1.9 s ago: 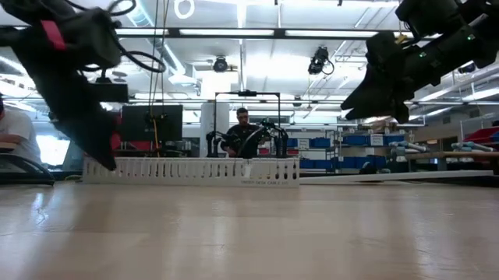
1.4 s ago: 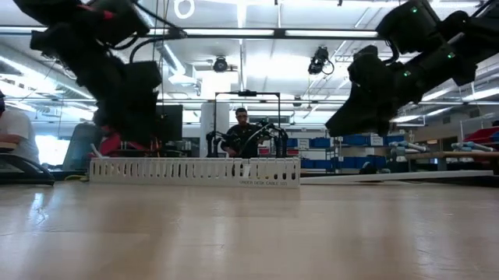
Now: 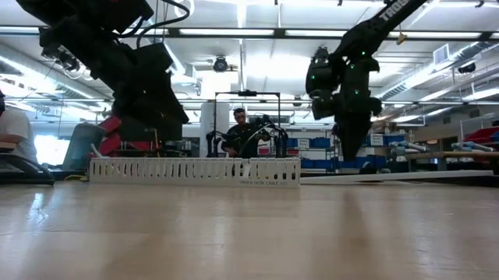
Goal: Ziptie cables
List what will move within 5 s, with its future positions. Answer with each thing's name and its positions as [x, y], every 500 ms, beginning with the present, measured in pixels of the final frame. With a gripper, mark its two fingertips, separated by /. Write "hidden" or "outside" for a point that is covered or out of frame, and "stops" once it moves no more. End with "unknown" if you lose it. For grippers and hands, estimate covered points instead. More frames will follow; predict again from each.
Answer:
robot's right gripper: [350, 158]/[346, 161] [346, 166]/[337, 168] [349, 182]/[342, 184] [354, 175]/[350, 182] [358, 179]/[347, 184] [358, 179]/[350, 184] [353, 180]/[345, 184] [357, 181]/[344, 184] [355, 189]/[342, 188] [354, 190]/[346, 189] [333, 179]/[328, 178]

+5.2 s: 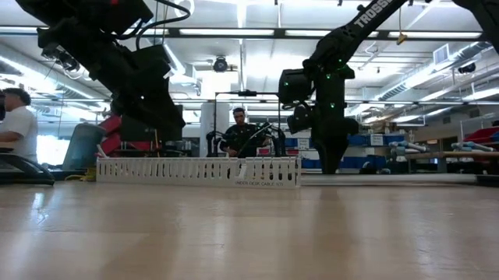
long white duct cover: [369, 179] [371, 181] [373, 184] [373, 184] [373, 184] [373, 184] [372, 184] [372, 184] [372, 184] [373, 177] [376, 158]
robot's right gripper: [330, 177]/[327, 177] [324, 165]/[322, 166] [329, 163]/[324, 167] [339, 178]/[332, 179] [341, 187]/[332, 187] [343, 191]/[333, 190] [345, 194]/[339, 193] [345, 194]/[339, 193] [337, 189]/[332, 188] [336, 180]/[331, 180] [329, 150]/[329, 152]

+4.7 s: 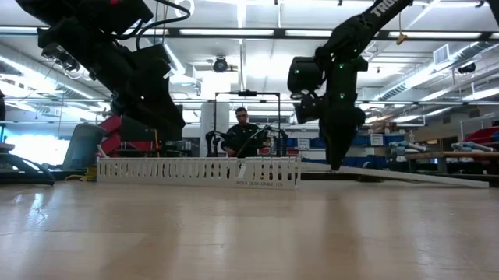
long white duct cover: [373, 173] [377, 149] [385, 139] [386, 137] [386, 138] [391, 145] [391, 156] [393, 160] [398, 162] [400, 167] [401, 169]
robot's left gripper: [169, 131]/[182, 126] [169, 131]/[182, 126] [169, 131]/[182, 126] [175, 131]/[180, 125] [197, 107]/[205, 92] [185, 126]/[190, 119] [189, 149]/[194, 144] [194, 145]/[199, 139] [195, 146]/[199, 138] [214, 141]/[214, 139] [232, 140]/[223, 137]
robot's right gripper: [334, 169]/[331, 170] [331, 140]/[334, 143] [347, 135]/[351, 140] [349, 132]/[351, 137] [355, 135]/[355, 140] [367, 139]/[364, 144] [377, 156]/[373, 160] [373, 155]/[370, 161] [381, 157]/[377, 161] [378, 158]/[374, 161] [340, 141]/[339, 143]

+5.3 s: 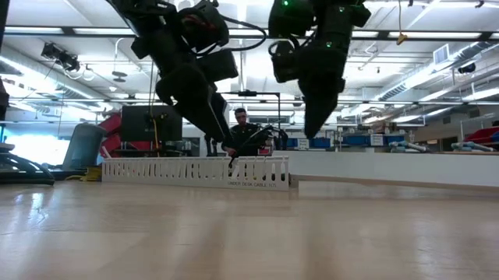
long white duct cover: [401, 169] [401, 169] [401, 171] [401, 173] [399, 165] [396, 150] [394, 148] [399, 152] [406, 161] [407, 176] [403, 187]
robot's left gripper: [231, 143]/[222, 140] [232, 145]/[220, 144] [227, 193]/[214, 198] [228, 191]/[213, 197] [228, 192]/[209, 199] [229, 192]/[209, 199] [228, 192]/[209, 199] [228, 192]/[209, 199] [228, 192]/[210, 199] [231, 191]/[213, 198] [231, 191]/[214, 197]
robot's right gripper: [308, 135]/[310, 138] [307, 147]/[309, 149] [317, 154]/[318, 154] [327, 158]/[328, 161] [344, 167]/[344, 168] [333, 141]/[333, 142] [331, 124]/[331, 125] [343, 145]/[343, 145] [341, 145]/[341, 145] [336, 148]/[338, 159] [342, 164]/[346, 177]

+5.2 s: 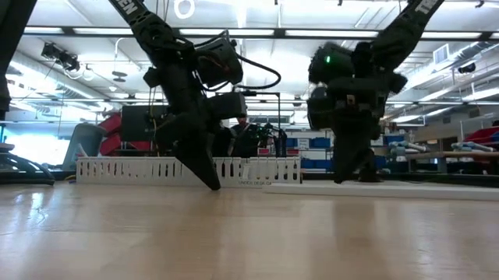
long white duct cover: [401, 191] [401, 191] [401, 191] [401, 191] [401, 191] [401, 191] [390, 191] [386, 182] [382, 166] [377, 150] [370, 135]
robot's left gripper: [232, 184]/[218, 189] [226, 149]/[221, 150] [232, 114]/[233, 102] [209, 145]/[210, 133] [210, 168]/[210, 159] [210, 167]/[211, 158] [211, 166]/[212, 157] [213, 164]/[214, 153] [213, 164]/[214, 154] [214, 163]/[214, 154] [216, 160]/[215, 152]
robot's right gripper: [334, 171]/[336, 180] [315, 133]/[318, 138] [365, 157]/[366, 159] [395, 155]/[392, 158] [390, 155]/[388, 158] [397, 177]/[394, 177] [392, 202]/[389, 201] [392, 202]/[392, 202] [361, 156]/[361, 156] [348, 129]/[348, 129] [333, 107]/[333, 108]

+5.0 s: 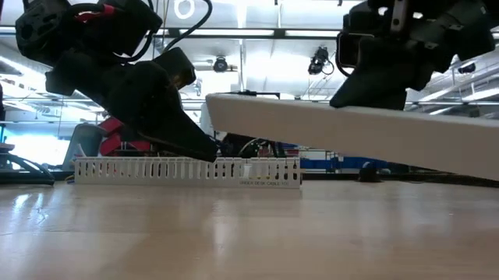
long white duct cover: [370, 135] [370, 132] [369, 133] [369, 133] [365, 123] [362, 125] [354, 134] [353, 142] [353, 145] [351, 143] [348, 141]
robot's left gripper: [216, 160]/[215, 152] [230, 137]/[229, 125] [240, 116]/[241, 94] [240, 113]/[244, 91] [242, 109]/[232, 87] [237, 103]/[234, 97] [232, 100]/[232, 100] [236, 115]/[236, 115] [239, 117]/[239, 116] [245, 116]/[245, 116] [259, 92]/[259, 92]
robot's right gripper: [333, 107]/[333, 108] [336, 103]/[336, 103] [335, 103]/[335, 103] [334, 103]/[334, 103] [328, 89]/[328, 89] [329, 91]/[329, 91] [326, 94]/[326, 94] [328, 120]/[328, 120] [322, 111]/[320, 115] [328, 119]/[321, 124] [342, 138]/[332, 139]

